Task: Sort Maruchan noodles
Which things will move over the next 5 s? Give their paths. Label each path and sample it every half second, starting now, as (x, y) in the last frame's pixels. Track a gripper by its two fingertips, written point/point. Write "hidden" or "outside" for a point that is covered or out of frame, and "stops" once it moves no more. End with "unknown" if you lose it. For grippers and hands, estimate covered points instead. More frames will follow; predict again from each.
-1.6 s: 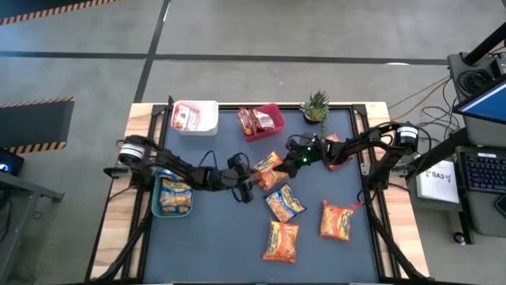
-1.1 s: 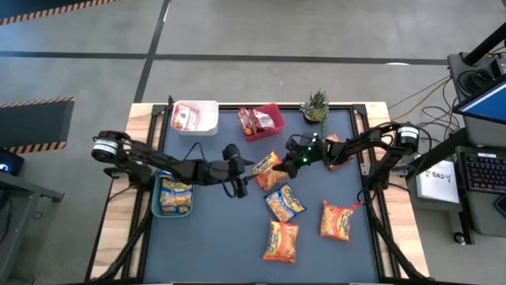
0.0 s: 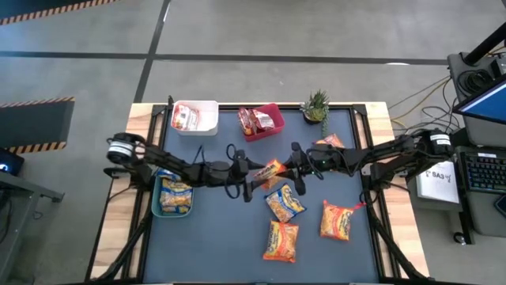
orange noodle packet: (270, 173) (270, 174) (269, 174) (268, 175) (235, 140) (204, 108) (203, 105) (206, 109) (208, 113) stops
robot's left gripper: (265, 168)/(268, 180) (270, 171)/(272, 178) (270, 172)/(271, 178) (266, 172)/(267, 178) (232, 140)/(236, 145) (198, 111)/(203, 113) (198, 107)/(203, 109) (204, 112)/(209, 114) (206, 114)/(212, 117) (209, 117)/(218, 121) (217, 113)/(225, 119)
robot's right gripper: (275, 173)/(274, 170) (275, 175)/(275, 170) (275, 176)/(275, 167) (280, 175)/(279, 161) (285, 174)/(284, 161) stops

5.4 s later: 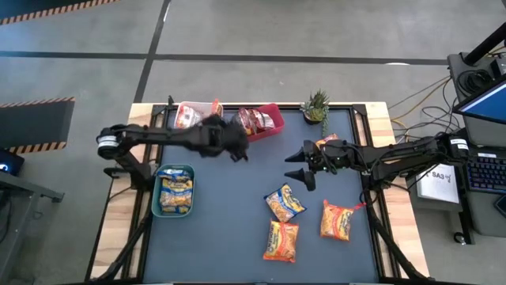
blue noodle packet: (285, 203) (285, 203) (285, 203) (281, 202) (277, 201) (274, 199) (273, 199) (274, 199) (269, 197) stops
robot's left gripper: (229, 128)/(235, 136) (232, 163)/(234, 172) (242, 171)/(242, 175) (241, 170)/(242, 174) (242, 170)/(243, 174) (249, 182)/(249, 186) (260, 191)/(261, 195) (261, 199)/(261, 202) (257, 199)/(257, 202) stops
robot's right gripper: (284, 173)/(285, 161) (285, 174)/(286, 165) (280, 188)/(281, 183) (282, 198)/(283, 195) (266, 190)/(266, 190) (266, 187)/(266, 187) (290, 193)/(290, 193) (294, 197)/(295, 196) (289, 203)/(296, 198) (279, 203)/(286, 196) (275, 202)/(281, 195)

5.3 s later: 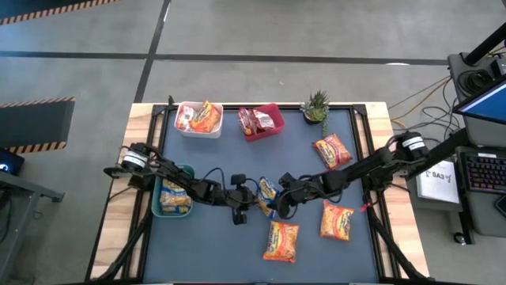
blue noodle packet: (267, 197) (269, 196) (269, 196) (269, 197) (271, 200) (272, 204) (273, 207) (273, 208) (273, 208) (270, 206) (266, 203)
robot's left gripper: (256, 198)/(256, 202) (257, 198)/(257, 202) (254, 196)/(254, 202) (250, 189)/(249, 196) (241, 183)/(241, 191) (257, 187)/(258, 201) (263, 192)/(263, 207) (265, 195)/(265, 204) (265, 199)/(265, 200) (264, 198)/(264, 198) (259, 198)/(259, 198)
robot's right gripper: (267, 206)/(273, 198) (270, 202)/(273, 197) (270, 201)/(273, 197) (273, 194)/(275, 188) (274, 196)/(275, 190) (275, 204)/(276, 198) (276, 207)/(276, 201) (276, 208)/(276, 201) (275, 208)/(276, 201) (282, 199)/(283, 188) (283, 185)/(286, 173)

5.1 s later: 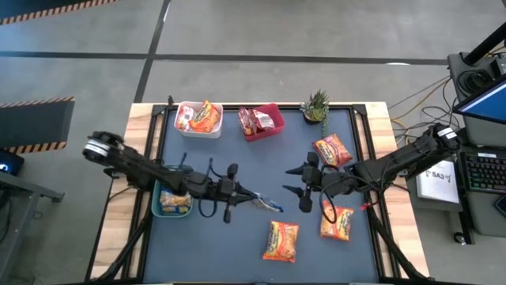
blue noodle packet: (266, 203) (226, 193) (198, 187) (188, 186) (192, 197) (199, 210) (206, 223) (215, 216) (225, 205) (230, 198) (235, 197)
robot's left gripper: (257, 196)/(257, 196) (223, 182)/(223, 182) (184, 179)/(184, 179) (175, 190)/(175, 190) (175, 185)/(175, 185) (205, 208)/(205, 208) (213, 218)/(213, 218) (236, 200)/(236, 200) (227, 205)/(227, 205) (217, 210)/(217, 210) (225, 202)/(225, 202)
robot's right gripper: (283, 185)/(286, 173) (283, 185)/(286, 173) (283, 185)/(286, 173) (283, 186)/(286, 173) (284, 186)/(286, 173) (284, 186)/(287, 175) (285, 187)/(288, 175) (285, 187)/(288, 175) (284, 186)/(288, 177) (275, 190)/(279, 181) (273, 189)/(277, 180)

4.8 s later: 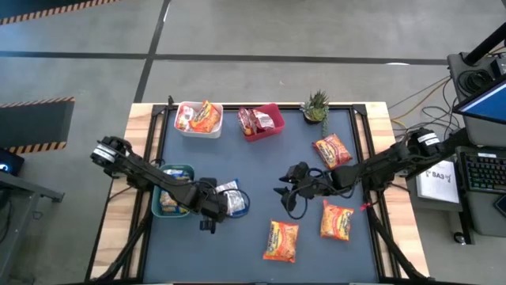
blue noodle packet: (230, 199) (241, 194) (241, 194) (240, 194) (238, 194) (237, 196) (238, 196) (237, 196) (236, 195) (236, 194) (221, 184)
robot's left gripper: (216, 206)/(216, 206) (234, 199)/(234, 199) (230, 196)/(230, 196) (226, 197)/(226, 197) (227, 198)/(227, 198) (227, 199)/(227, 199) (228, 199)/(228, 199) (225, 193)/(225, 193) (219, 175)/(219, 175) (217, 167)/(217, 167) (203, 150)/(203, 150)
robot's right gripper: (274, 189)/(279, 180) (268, 189)/(273, 181) (257, 190)/(262, 182) (246, 193)/(252, 185) (240, 196)/(246, 188) (235, 201)/(239, 194) (236, 200)/(238, 195) (236, 198)/(238, 194) (236, 197)/(238, 192) (236, 194)/(236, 193) (223, 187)/(223, 184)

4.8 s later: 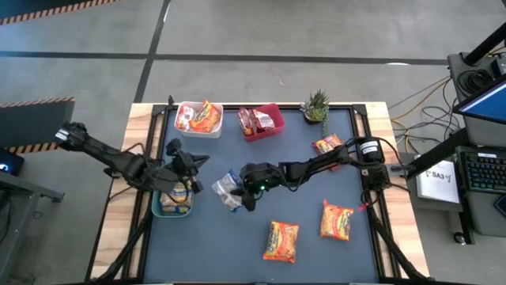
blue noodle packet: (229, 190) (209, 176) (191, 179) (182, 181) (173, 184) (171, 184) (173, 185) (174, 190) (176, 192) stops
robot's left gripper: (209, 157)/(209, 157) (196, 144)/(196, 144) (183, 135)/(183, 135) (180, 132)/(180, 132) (181, 133)/(181, 133) (182, 134)/(182, 134) (182, 134)/(182, 134) (185, 140)/(185, 140) (207, 185)/(207, 185) (181, 204)/(181, 204) (173, 212)/(174, 217)
robot's right gripper: (231, 192)/(231, 190) (214, 180)/(214, 177) (199, 183)/(199, 180) (182, 186)/(181, 183) (178, 182)/(178, 179) (179, 183)/(179, 181) (180, 186)/(179, 181) (181, 192)/(181, 186) stops

